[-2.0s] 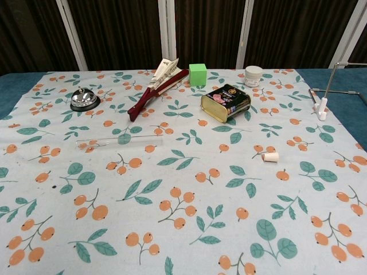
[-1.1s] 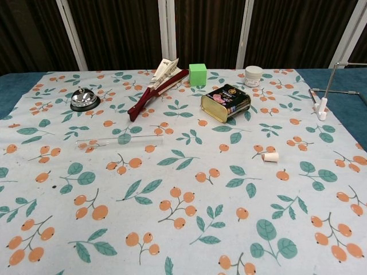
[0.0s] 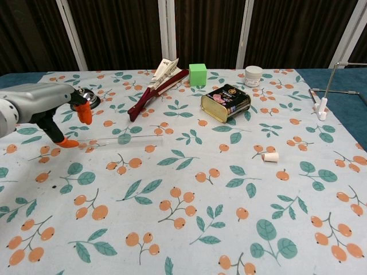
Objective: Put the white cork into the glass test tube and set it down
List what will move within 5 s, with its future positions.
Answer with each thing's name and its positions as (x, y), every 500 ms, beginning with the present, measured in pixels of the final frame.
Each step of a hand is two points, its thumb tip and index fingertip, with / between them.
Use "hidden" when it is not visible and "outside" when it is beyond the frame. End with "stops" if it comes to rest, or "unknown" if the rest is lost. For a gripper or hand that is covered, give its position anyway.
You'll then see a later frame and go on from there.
glass test tube: (119, 142) (119, 142) (119, 142) (119, 142) (120, 143) (123, 139) (127, 124) (121, 98) (108, 70) (101, 51) (97, 47)
left robot hand: (77, 144)/(89, 123) (96, 144)/(102, 129) (102, 142)/(107, 128) (108, 147)/(113, 133) (112, 151)/(116, 140) (117, 148)/(119, 137) (121, 133)/(124, 122) (111, 109)/(115, 96) (96, 83)/(100, 70) (90, 65)/(94, 52) (86, 62)/(90, 49)
right robot hand: outside outside outside outside outside outside outside outside outside (330, 156)/(317, 128) (307, 165)/(297, 141)

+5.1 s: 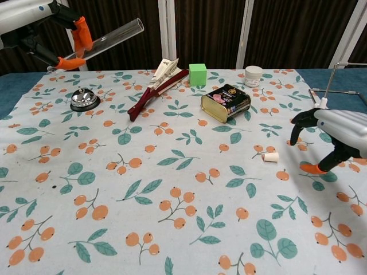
glass test tube: (96, 47) (94, 50) (94, 50) (95, 51) (94, 51) (96, 52) (105, 54) (125, 57) (146, 57) (156, 53) (164, 53)
white cork: (271, 157) (271, 157) (271, 157) (271, 157) (271, 157) (272, 151) (272, 124) (275, 73) (275, 30) (270, 21) (259, 10)
left robot hand: (85, 62)/(89, 49) (83, 65)/(87, 52) (82, 64)/(87, 52) (83, 65)/(88, 53) (82, 66)/(87, 53) (85, 66)/(89, 54) (94, 68)/(98, 55) (114, 71)/(118, 59) (135, 72)/(138, 60) (146, 69)/(148, 57) (154, 69)/(155, 57)
right robot hand: (301, 167)/(292, 144) (279, 164)/(274, 146) (274, 164)/(271, 148) (275, 163)/(274, 148) (273, 162)/(272, 149) (273, 157)/(274, 146) (273, 129)/(275, 118) (277, 79)/(278, 67) (278, 37)/(278, 23) (273, 28)/(272, 13) (263, 17)/(260, 2)

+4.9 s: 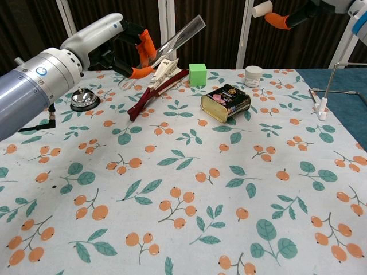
glass test tube: (162, 53) (168, 53) (167, 57) (167, 60) (169, 61) (173, 64) (177, 64) (179, 66) (180, 66) (182, 66) (183, 67)
white cork: (262, 9) (246, 15) (238, 12) (238, 10) (238, 14) (238, 17) (236, 19) (235, 20) (234, 23) stops
left robot hand: (153, 69)/(154, 57) (159, 70)/(160, 57) (158, 73)/(158, 61) (159, 76)/(159, 65) (162, 77)/(161, 66) (165, 79)/(164, 69) (171, 79)/(170, 69) (171, 81)/(171, 70) (172, 80)/(172, 70) (174, 81)/(174, 71) (176, 81)/(175, 71)
right robot hand: (266, 17)/(264, 1) (251, 21)/(246, 6) (243, 18)/(238, 4) (243, 16)/(237, 2) (243, 20)/(238, 6) (242, 22)/(238, 9) (241, 26)/(236, 11) (239, 26)/(235, 12) (238, 30)/(235, 15) stops

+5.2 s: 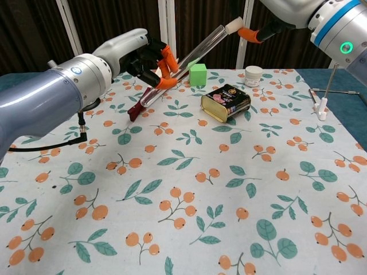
glass test tube: (184, 67) (185, 68) (186, 69) (187, 69) (186, 69) (187, 69) (187, 71) (188, 71) (189, 71) (191, 70) (193, 69)
left robot hand: (177, 81)/(176, 72) (178, 82)/(177, 73) (179, 83)/(178, 73) (180, 84)/(179, 74) (179, 83)/(178, 74) (180, 83)/(179, 74) (180, 84)/(179, 75) (182, 85)/(181, 76) (182, 84)/(182, 75) (185, 84)/(184, 74) (187, 82)/(185, 73)
right robot hand: (239, 32)/(235, 17) (238, 33)/(234, 18) (240, 33)/(236, 18) (242, 32)/(238, 18) (242, 32)/(238, 17) (241, 33)/(236, 19) (240, 35)/(235, 21) (239, 36)/(234, 21) (238, 38)/(233, 23) (239, 38)/(233, 23) (241, 38)/(223, 9)

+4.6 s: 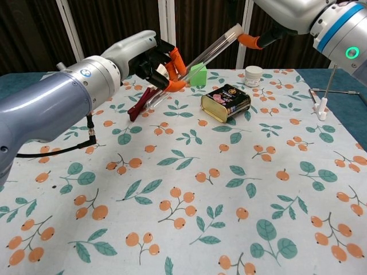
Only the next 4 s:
glass test tube: (191, 70) (193, 68) (186, 69) (162, 85) (149, 125) (134, 150) (128, 154) stops
white cork: (234, 33) (236, 32) (231, 33) (210, 60) (199, 111) (175, 153) (171, 158) stops
left robot hand: (185, 84)/(184, 74) (188, 81)/(186, 73) (179, 82)/(179, 72) (155, 97)/(156, 86) (140, 133)/(144, 122) (118, 153)/(124, 141) (95, 145)/(109, 113) outside outside
right robot hand: (239, 38)/(233, 23) (241, 38)/(221, 6) (255, 40)/(234, 3) (277, 31)/(261, 0) (286, 25)/(274, 0) (287, 33)/(275, 0) (302, 50)/(300, 0) outside outside

